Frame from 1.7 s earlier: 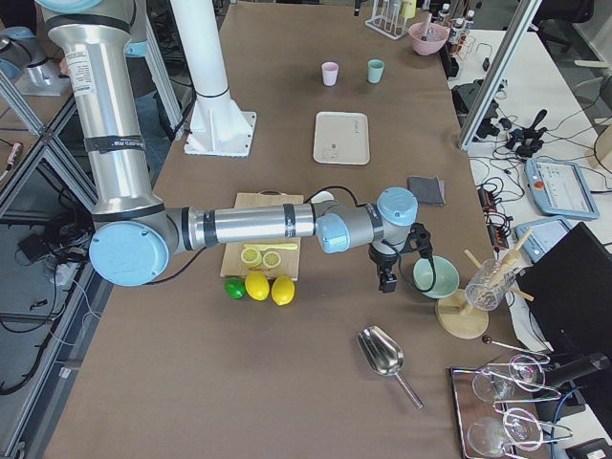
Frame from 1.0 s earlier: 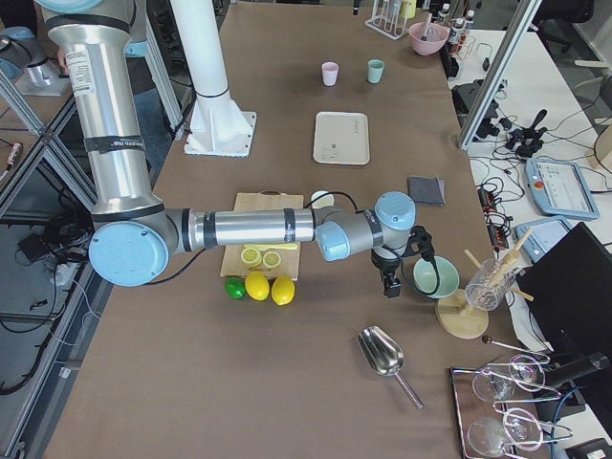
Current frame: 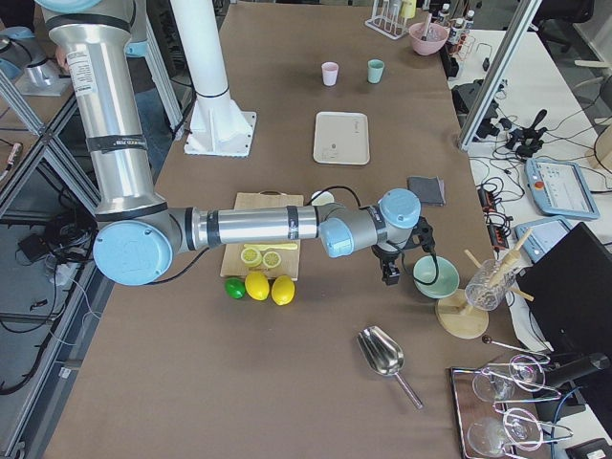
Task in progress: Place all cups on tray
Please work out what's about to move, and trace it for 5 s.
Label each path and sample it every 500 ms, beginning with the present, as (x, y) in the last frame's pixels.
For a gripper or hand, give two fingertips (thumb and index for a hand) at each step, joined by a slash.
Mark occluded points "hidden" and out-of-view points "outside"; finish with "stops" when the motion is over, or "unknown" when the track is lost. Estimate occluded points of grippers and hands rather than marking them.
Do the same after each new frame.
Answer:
cream cup: (321, 206) (321, 206) (321, 206) (321, 206) (321, 206) (321, 206) (321, 206) (325, 199) (332, 185) (338, 171) (336, 158)
human hand on the right: outside outside outside outside (57, 66)/(61, 75) (58, 67)/(62, 75) (58, 67)/(63, 76) (58, 69)/(63, 78) (57, 71)/(63, 81) (57, 74)/(64, 84) (62, 78)/(68, 87)
robot's left gripper: outside/(347, 4) outside/(344, 3) outside/(345, 2) outside/(347, 1) outside/(352, 5) (353, 16)/(353, 23) (353, 28)/(353, 36) (353, 30)/(353, 38) (343, 42)/(343, 51) (334, 55)/(333, 64) (328, 61)/(327, 67)
robot's right gripper: (374, 250)/(383, 279) (383, 239)/(391, 268) (384, 239)/(392, 269) (384, 232)/(390, 262) (369, 203)/(373, 229) (343, 189)/(347, 213) (330, 194)/(334, 215) (325, 201)/(328, 219) (325, 205)/(326, 209) (342, 173)/(342, 174) (346, 148)/(346, 148)

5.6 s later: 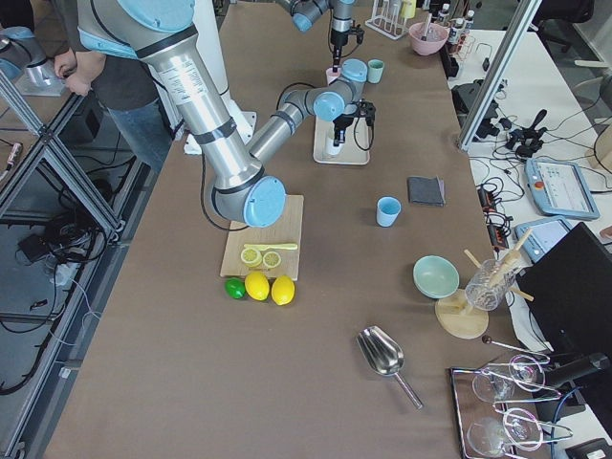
blue cup: (388, 211) (388, 211) (388, 211) (388, 211) (388, 212) (386, 212) (383, 196) (377, 167) (367, 152) (355, 146) (355, 144)
pink cup: (334, 78) (332, 96) (331, 109) stops
green cup: (376, 71) (376, 71) (376, 71) (376, 71) (376, 71) (376, 71) (376, 71) (376, 71) (374, 76) (371, 85) hidden
human hand on the left: (67, 66)/(61, 76) (67, 65)/(62, 76) (66, 64)/(61, 74) (63, 61)/(58, 70) (62, 60)/(56, 68) (60, 60)/(56, 69) (59, 59)/(55, 68) (57, 58)/(52, 66) outside outside outside
human hand on the right: (67, 82)/(74, 92) (66, 82)/(73, 92) (64, 81)/(70, 91) (56, 79)/(61, 89) (52, 77)/(56, 88) (51, 77)/(55, 88) (50, 77)/(53, 88) stops
robot's left gripper: (331, 69)/(331, 69) (331, 92)/(331, 92) (329, 101)/(329, 102) (344, 73)/(345, 81) (369, 38)/(369, 48) (377, 35)/(377, 46) (376, 43)/(377, 53) (370, 56)/(370, 65) (372, 66)/(372, 66) (367, 80)/(368, 80) (351, 102)/(351, 102)
robot's right gripper: (335, 143)/(336, 144) (333, 150)/(333, 151) (337, 148)/(337, 153) (369, 154)/(372, 175) (393, 193)/(396, 216) (386, 203)/(389, 224) (386, 206)/(386, 210) (385, 168)/(385, 168) (365, 152)/(365, 153) (353, 148)/(353, 151) (359, 133)/(360, 149)

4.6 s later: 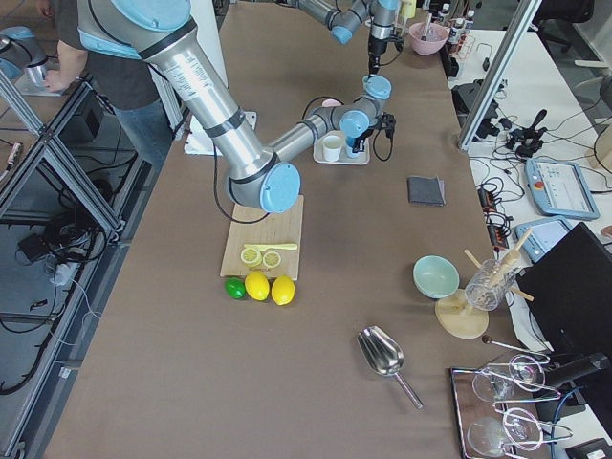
green cup: (370, 86) hidden hidden hidden (352, 113) stops
human hand on the right: (47, 78)/(49, 88) (47, 79)/(50, 89) (52, 80)/(55, 88) (57, 80)/(62, 88) (61, 79)/(67, 86) stops
robot's left gripper: (365, 83)/(366, 83) (350, 103)/(350, 104) (352, 94)/(354, 100) (359, 53)/(359, 63) (363, 17)/(359, 27) (353, 2)/(349, 11) outside/(346, 8) stops
robot's right gripper: (353, 147)/(353, 152) (361, 131)/(361, 149) (369, 140)/(369, 161) (377, 173)/(381, 197) (375, 215)/(383, 240) (377, 247)/(386, 275) stops

